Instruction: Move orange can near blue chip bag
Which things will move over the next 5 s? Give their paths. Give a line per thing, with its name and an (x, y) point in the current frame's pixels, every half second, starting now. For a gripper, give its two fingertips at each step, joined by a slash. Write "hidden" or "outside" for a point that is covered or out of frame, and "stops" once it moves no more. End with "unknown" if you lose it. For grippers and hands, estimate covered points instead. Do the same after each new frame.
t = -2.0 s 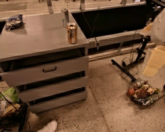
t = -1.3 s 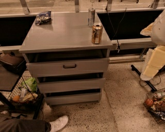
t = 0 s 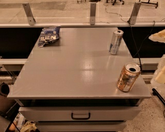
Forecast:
robot gripper: (153, 83)/(150, 38) (156, 86)/(152, 42) (154, 88)/(152, 44) (149, 88)/(148, 45) (143, 90)/(142, 49) (139, 92)/(137, 53) (135, 91)/(134, 58) (133, 88)/(132, 63) (130, 84)/(131, 69) (128, 83)/(130, 68) (128, 83)/(129, 68)

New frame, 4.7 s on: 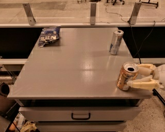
orange can: (127, 76) (127, 76) (125, 70) (120, 56) (110, 41) (96, 33) (85, 30) (84, 26) (83, 23) (82, 26) (80, 31)
robot gripper: (128, 83)/(129, 68) (127, 83)/(129, 68) (126, 77)/(127, 62) (120, 62)/(122, 48) (110, 46)/(111, 33) (95, 38)/(96, 26) (84, 34)/(86, 23) (81, 30)/(85, 21) (80, 27)/(84, 19) (79, 29)/(83, 21) (77, 34)/(81, 26)

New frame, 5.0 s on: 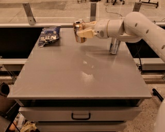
orange can: (80, 31) (79, 33) (77, 34) (75, 35) (73, 36) (67, 32) (61, 27) (59, 25) (62, 26) (65, 26) (70, 27)
robot gripper: (77, 34)/(81, 26) (76, 35)/(80, 27) (75, 36)/(78, 29) (73, 38)/(76, 30) (71, 40)/(74, 31) (64, 35)/(68, 27) (57, 30)/(62, 23) (54, 27)/(60, 20) (57, 27)/(64, 21) (60, 28)/(68, 22) (64, 28)/(72, 24)

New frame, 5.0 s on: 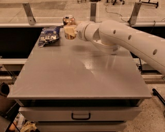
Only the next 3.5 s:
orange can: (70, 27) (70, 27) (69, 28) (68, 31) (67, 34) stops
robot gripper: (64, 28)/(72, 24) (65, 28)/(73, 23) (64, 29)/(72, 25) (63, 32)/(70, 27) (62, 35)/(69, 31) (62, 35)/(69, 31) stops

